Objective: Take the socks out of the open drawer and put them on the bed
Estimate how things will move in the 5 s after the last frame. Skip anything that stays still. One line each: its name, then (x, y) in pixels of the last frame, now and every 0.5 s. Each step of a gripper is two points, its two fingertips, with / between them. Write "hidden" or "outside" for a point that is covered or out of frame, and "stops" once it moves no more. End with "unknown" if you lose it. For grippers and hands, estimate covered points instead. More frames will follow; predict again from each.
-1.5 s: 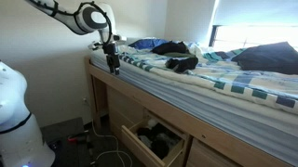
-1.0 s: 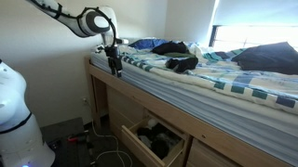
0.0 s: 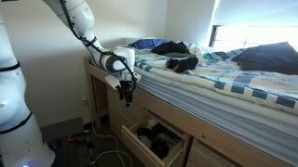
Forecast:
gripper: (128, 106)/(122, 99) (127, 117)/(122, 109) (129, 116)/(124, 109) (139, 122)/(134, 115) (145, 126)/(139, 118) (143, 132)/(139, 123) (142, 136)/(138, 127) (142, 138)/(137, 129) (142, 141)/(138, 132) (143, 144)/(139, 134) (142, 145)/(139, 137)

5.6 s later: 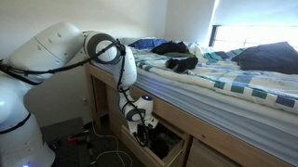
grey socks: (146, 143) (147, 143) (146, 141) (144, 138) (140, 135) (141, 125) (142, 115) (146, 105) (147, 94) (149, 87) (150, 84)
gripper: (142, 142)/(141, 141) (144, 140)/(144, 139) (143, 139)/(142, 138) (140, 135)/(139, 134) (136, 131)/(135, 130) (134, 123)/(133, 123) (136, 110)/(135, 110) (141, 101)/(140, 101) (141, 90)/(140, 89) (144, 81)/(143, 81) (144, 82)/(143, 82)

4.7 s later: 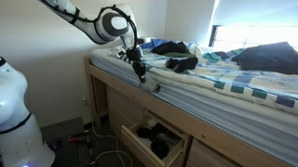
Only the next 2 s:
grey socks: (149, 85) (151, 82) (161, 56) (173, 48) (179, 54)
gripper: (144, 82)/(143, 82) (144, 80)/(144, 80) (154, 53)/(153, 53) (166, 44)/(165, 44) (173, 56)/(171, 56)

